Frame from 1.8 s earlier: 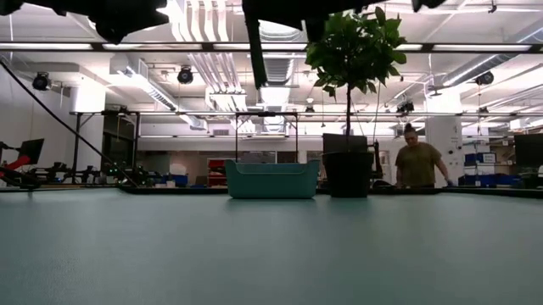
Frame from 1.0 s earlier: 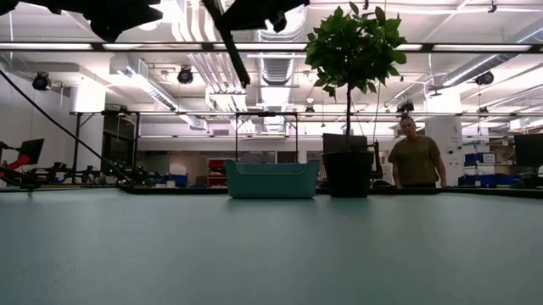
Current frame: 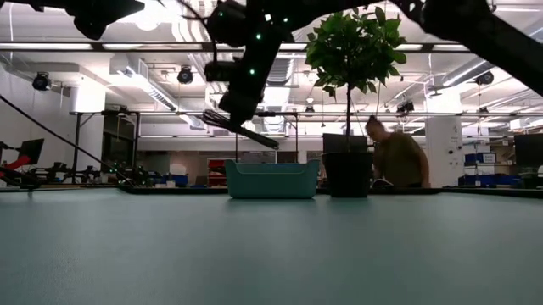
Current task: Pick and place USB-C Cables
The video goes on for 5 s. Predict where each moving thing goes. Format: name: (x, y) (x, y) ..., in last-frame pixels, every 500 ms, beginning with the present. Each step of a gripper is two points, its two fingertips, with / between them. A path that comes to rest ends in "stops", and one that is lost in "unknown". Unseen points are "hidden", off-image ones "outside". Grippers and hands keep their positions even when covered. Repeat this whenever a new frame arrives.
bundled black USB-C cable: (239, 130) (266, 148) (271, 160) (269, 167) (271, 172) hidden hidden hidden hidden hidden hidden
robot's left gripper: (144, 5)/outside (138, 4)/outside (138, 4)/outside (137, 2)/outside (137, 1)/outside (137, 1)/outside (137, 1)/outside (137, 1)/outside (137, 6)/outside (122, 15)/(115, 0) (119, 18)/(110, 3)
robot's right gripper: (232, 125)/(232, 124) (258, 146)/(259, 145) (266, 159)/(266, 158) (263, 167)/(263, 166) (265, 173)/(265, 172) (263, 173)/(263, 170) (257, 166)/(259, 162) (249, 146)/(251, 144) (208, 125)/(209, 124) (200, 140)/(200, 140) (225, 98)/(225, 99)

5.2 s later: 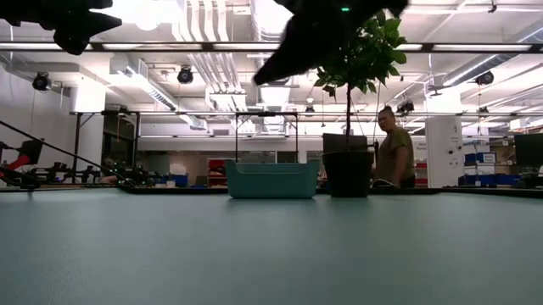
robot's left gripper: (119, 20)/(111, 5) (115, 30)/(106, 16) (118, 39)/(113, 34) (105, 35)/(105, 35) (106, 34)/(106, 34) (106, 32)/(106, 32) (107, 35)/(107, 35) stops
robot's right gripper: (254, 80)/(253, 80) (336, 51)/(335, 52) (389, 42)/(389, 43) (417, 52)/(416, 53) (420, 70)/(419, 70) (417, 75)/(417, 76) stops

